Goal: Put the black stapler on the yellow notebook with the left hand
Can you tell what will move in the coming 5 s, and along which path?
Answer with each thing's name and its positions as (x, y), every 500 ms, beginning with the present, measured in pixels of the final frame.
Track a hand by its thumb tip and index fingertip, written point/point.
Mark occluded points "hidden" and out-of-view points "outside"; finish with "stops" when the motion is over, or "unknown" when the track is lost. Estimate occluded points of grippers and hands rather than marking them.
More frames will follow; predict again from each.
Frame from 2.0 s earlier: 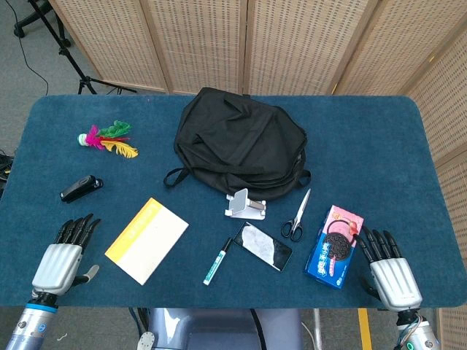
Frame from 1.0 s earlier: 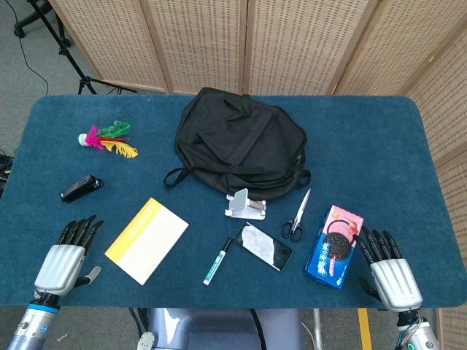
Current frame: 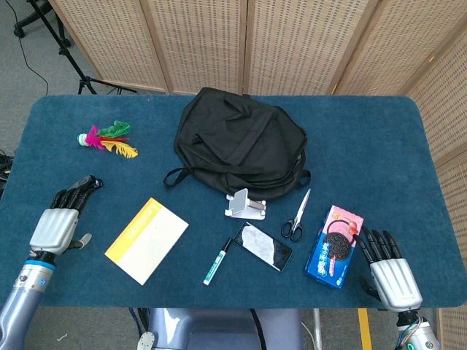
black stapler: (81, 189) (81, 189) (81, 189) (81, 189) (81, 189) (82, 188) (84, 187) (88, 186) (93, 181) (99, 177) (116, 180)
left robot hand: (90, 235)/(93, 189) (71, 209)/(72, 167) (74, 208)/(74, 168) (72, 206)/(74, 176) (76, 202)/(77, 179) (74, 196)/(75, 179) (76, 195)/(77, 179) (81, 192)/(83, 179) (88, 188)/(92, 175) (94, 184)/(99, 172) (111, 185)/(117, 174)

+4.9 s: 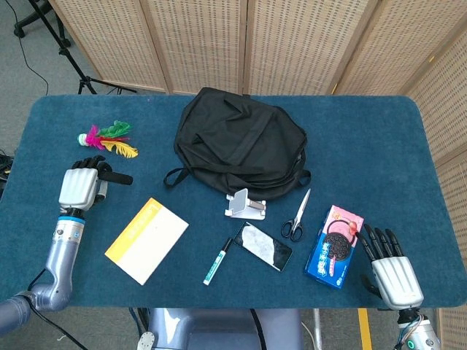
black stapler: (110, 176) (141, 193) (145, 214) (141, 229) (139, 235) (140, 238) (135, 241) stops
left robot hand: (105, 182)/(111, 171) (134, 198)/(141, 187) (137, 218)/(145, 207) (133, 233)/(142, 223) (131, 239)/(140, 228) (133, 242)/(142, 231) (125, 245)/(134, 233) (126, 248)/(132, 236) (126, 253)/(133, 226) (126, 257)/(133, 214) (109, 260)/(110, 212)

